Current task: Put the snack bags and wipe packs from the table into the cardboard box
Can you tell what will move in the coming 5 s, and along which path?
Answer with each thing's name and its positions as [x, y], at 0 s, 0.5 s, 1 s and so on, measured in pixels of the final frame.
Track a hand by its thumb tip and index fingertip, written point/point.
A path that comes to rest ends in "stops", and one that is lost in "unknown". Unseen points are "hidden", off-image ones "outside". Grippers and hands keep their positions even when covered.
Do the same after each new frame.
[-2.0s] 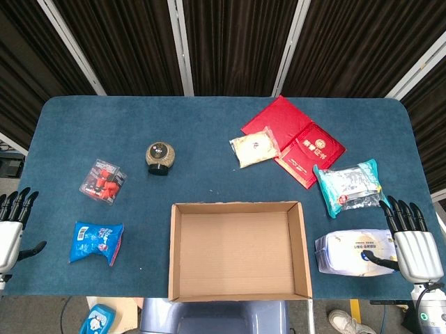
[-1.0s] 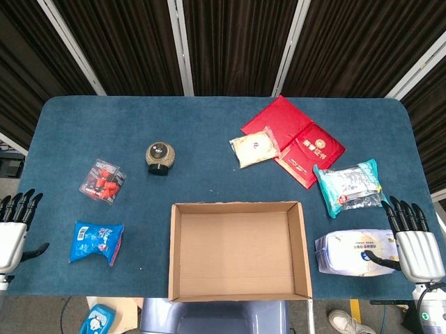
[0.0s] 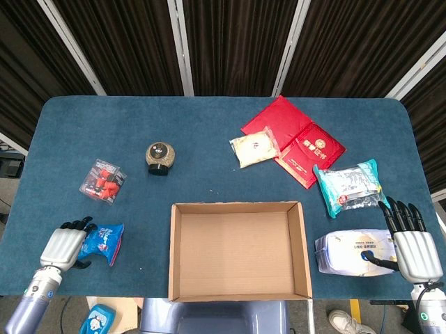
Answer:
blue snack bag: [97, 242] [104, 237] [111, 224] [143, 205] [199, 221] [216, 239] stops
left robot hand: [90, 263]/[95, 227] [98, 255]/[103, 225] [109, 237]/[111, 214] [138, 217]/[143, 194] [191, 230]/[202, 203] [198, 236]/[215, 196] [147, 211]/[159, 169] [84, 200]/[91, 152] [86, 201]/[93, 157] [99, 200]/[109, 157] [102, 196]/[109, 159]

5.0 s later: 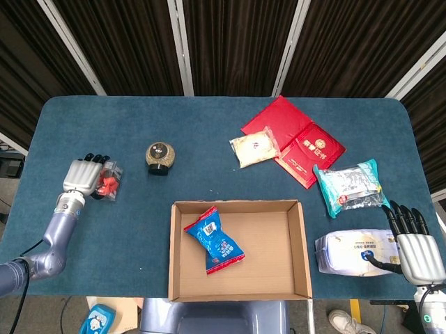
blue snack bag: [215, 240] [215, 240] [215, 240] [215, 240] [213, 242] [212, 242] [212, 242] [212, 242] [212, 242] [206, 241] [178, 246]
clear box with red pieces: [102, 180] [120, 169] [193, 204] [218, 224] [235, 228] [238, 228] [238, 228] [238, 228] [238, 228] [232, 227] [206, 233]
white and lavender wipe pack: [358, 253] [358, 253] [358, 253] [358, 253] [358, 253] [358, 253] [359, 253] [360, 254] [361, 250] [347, 232] [298, 231]
open cardboard box: [239, 251] [239, 251] [239, 251] [239, 251] [239, 251] [239, 251] [239, 251] [239, 251] [239, 251] [232, 249] [202, 254]
left robot hand: [102, 196]/[109, 159] [119, 188]/[126, 146] [180, 225]/[204, 179] [203, 244]/[231, 199] [187, 234]/[211, 188] [124, 235]/[136, 185] [84, 242]/[87, 190] [79, 242]/[78, 189] [77, 242]/[76, 189] [76, 241]/[75, 187] [74, 238]/[72, 185]
right robot hand: [366, 255]/[383, 205] [366, 255]/[383, 205] [366, 255]/[383, 205] [366, 255]/[383, 205] [366, 255]/[383, 205] [364, 262]/[373, 211] [362, 269]/[364, 218] [364, 271]/[361, 224] [362, 265]/[363, 226] [346, 247]/[350, 209] [303, 248]/[301, 206]

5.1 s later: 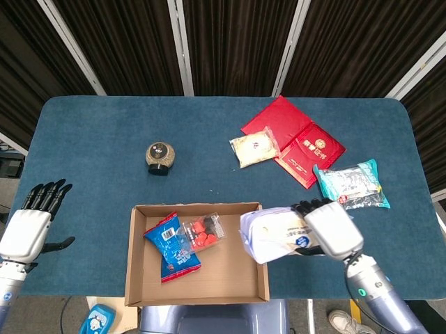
white and lavender wipe pack: [289, 232] [270, 232] [239, 252] [226, 255] [224, 248] [223, 254] stops
left robot hand: [74, 238]/[72, 185] [72, 235]/[68, 182] [72, 235]/[67, 181] [71, 235]/[66, 181] [70, 234]/[66, 180] [70, 233]/[64, 180] [72, 233]/[67, 180] [72, 233]/[68, 180] [72, 232]/[68, 180] [75, 233]/[72, 181] [77, 234]/[74, 182]
right robot hand: [295, 250]/[293, 207] [277, 248]/[275, 206] [246, 267]/[241, 223] [235, 271]/[230, 228] [239, 252]/[231, 197] [293, 208]/[294, 150] [335, 194]/[340, 143] [344, 197]/[349, 153] [340, 205]/[341, 165] [343, 205]/[346, 173] [343, 202]/[346, 174]

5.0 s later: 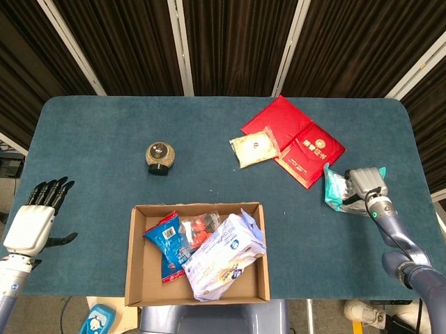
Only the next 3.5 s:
teal and clear snack bag: [354, 190] [340, 174] [309, 173] [265, 194] [227, 227] [212, 231] [209, 230] [208, 230]
left robot hand: [77, 234]/[74, 182] [76, 234]/[72, 181] [75, 235]/[72, 182] [75, 236]/[72, 183] [74, 236]/[72, 184] [72, 236]/[70, 184] [71, 236]/[68, 183] [70, 234]/[64, 182]
right robot hand: [343, 202]/[346, 174] [330, 189]/[332, 156] [303, 193]/[299, 155] [266, 220]/[254, 179] [233, 254]/[216, 212] [223, 257]/[194, 211] [242, 227]/[218, 177] [315, 211]/[318, 159]

